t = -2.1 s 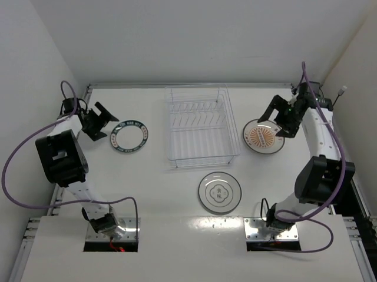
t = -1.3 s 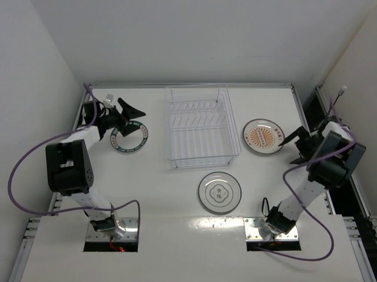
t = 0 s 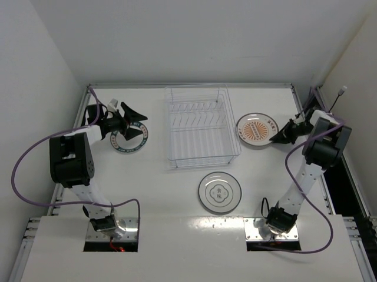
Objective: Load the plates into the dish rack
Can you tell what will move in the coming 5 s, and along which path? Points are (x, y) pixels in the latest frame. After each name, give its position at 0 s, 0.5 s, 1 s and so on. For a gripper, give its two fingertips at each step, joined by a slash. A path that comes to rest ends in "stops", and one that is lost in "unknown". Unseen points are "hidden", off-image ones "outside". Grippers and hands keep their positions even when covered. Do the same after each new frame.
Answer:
orange sunburst plate: (257, 129) (259, 101) (240, 81) (228, 95) (222, 102) (220, 105) stops
white plate with Chinese characters: (220, 193) (220, 193) (220, 193) (220, 193) (220, 193) (220, 193) (220, 193) (221, 190) (226, 172) (232, 132) (221, 92)
robot's left gripper: (143, 131)/(147, 118) (141, 138)/(146, 126) (128, 136)/(139, 125) (122, 139)/(135, 128) (120, 140)/(134, 129) stops
robot's right gripper: (271, 141)/(271, 141) (287, 96)/(287, 96) (251, 89)/(252, 89) (241, 94)/(241, 94) (226, 108)/(226, 108) (228, 106)/(242, 108) (238, 181)/(250, 189) (235, 196)/(236, 197) (243, 174)/(243, 174) (256, 127)/(256, 127) (232, 81)/(232, 81)

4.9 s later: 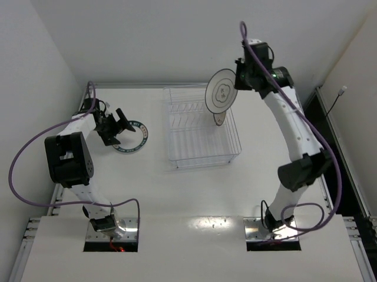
white plate with Chinese characters: (221, 91) (221, 94) (216, 101) (213, 105) (214, 106) stops
green-rimmed white plate: (129, 136) (129, 136) (129, 136) (129, 136) (129, 136) (131, 134) (137, 129) (142, 112) (153, 99) (163, 100) (192, 90)
robot's left gripper: (121, 142)/(135, 131) (119, 142)/(133, 131) (118, 143)/(132, 132) (119, 144)/(130, 136) (117, 154)/(128, 143) (123, 150)/(125, 147) (126, 138)/(126, 138) (128, 118)/(128, 118) (139, 108)/(139, 108) (152, 109)/(152, 109) (144, 111)/(146, 104)
robot's right gripper: (236, 83)/(236, 83) (228, 85)/(228, 85) (221, 94)/(221, 94) (210, 102)/(216, 101) (208, 84)/(219, 83) (207, 83)/(220, 82) (205, 85)/(219, 84) (186, 97)/(193, 99) (179, 100)/(185, 103) (175, 106)/(176, 107) (199, 94)/(199, 94)

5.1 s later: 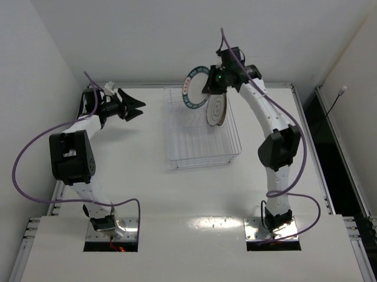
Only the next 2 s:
green-rimmed white plate: (197, 88) (213, 93) (210, 104) (209, 107) (209, 107)
robot's left gripper: (144, 111)/(145, 105) (141, 122)/(145, 113) (138, 126)/(143, 117) (137, 129)/(141, 119) (134, 131)/(140, 121)
robot's right gripper: (203, 92)/(203, 92) (219, 99)/(220, 99) (217, 106)/(218, 106) (215, 106)/(221, 105) (225, 85)/(246, 88)

